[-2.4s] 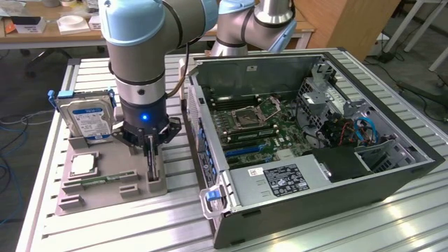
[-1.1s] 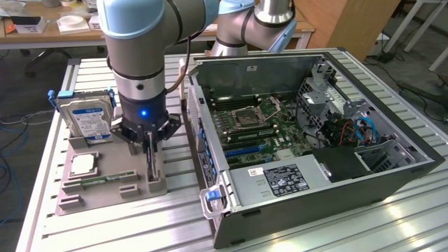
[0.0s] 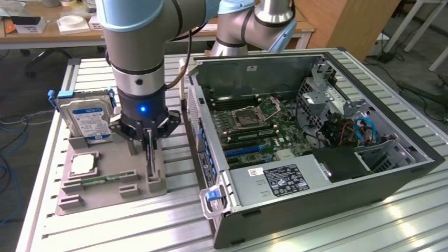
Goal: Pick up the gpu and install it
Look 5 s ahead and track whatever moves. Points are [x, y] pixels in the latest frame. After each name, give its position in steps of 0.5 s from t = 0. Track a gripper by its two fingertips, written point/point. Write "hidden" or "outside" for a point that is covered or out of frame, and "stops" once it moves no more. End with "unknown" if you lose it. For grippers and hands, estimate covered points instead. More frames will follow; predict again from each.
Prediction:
graphics card: [150, 150] [150, 149] [150, 148] [150, 148] [150, 148] [149, 146] [149, 145] [149, 144] [148, 142] stops
gripper: [154, 149]/[146, 150] [154, 148]/[146, 148] [154, 147]/[146, 148] [154, 147]/[146, 148] [154, 147]/[146, 147] [153, 146]/[145, 146] [153, 144]/[145, 145] [153, 143]/[145, 144] [153, 142]/[145, 143] stops

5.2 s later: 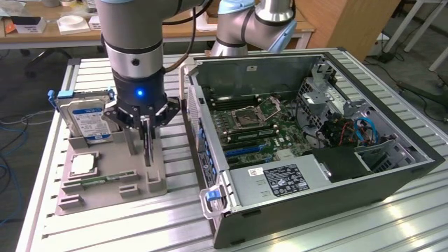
graphics card: [148, 139] [147, 137] [147, 135] [147, 134] [146, 132] [146, 130] [146, 128] [146, 126] [145, 124] stops
gripper: [152, 138]/[144, 139] [152, 136]/[143, 137] [152, 135]/[143, 136] [151, 133]/[143, 134] [151, 132]/[142, 132] [151, 129]/[142, 130] [150, 127]/[142, 127] [150, 124]/[141, 125] stops

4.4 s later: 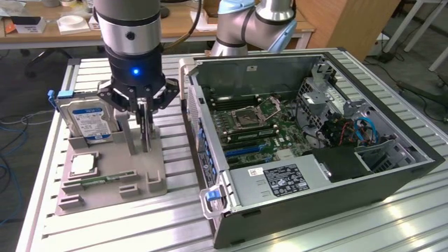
graphics card: [145, 123] [145, 122] [144, 121] [144, 119] [144, 118] [144, 117] [143, 115] [143, 114] [143, 112] [143, 110] [142, 108]
gripper: [150, 122]/[141, 123] [149, 122]/[141, 123] [149, 121]/[140, 122] [149, 119]/[140, 120] [149, 118]/[139, 119] [149, 117]/[139, 118] [148, 116]/[139, 117] [148, 115]/[139, 115] [148, 113]/[138, 114] stops

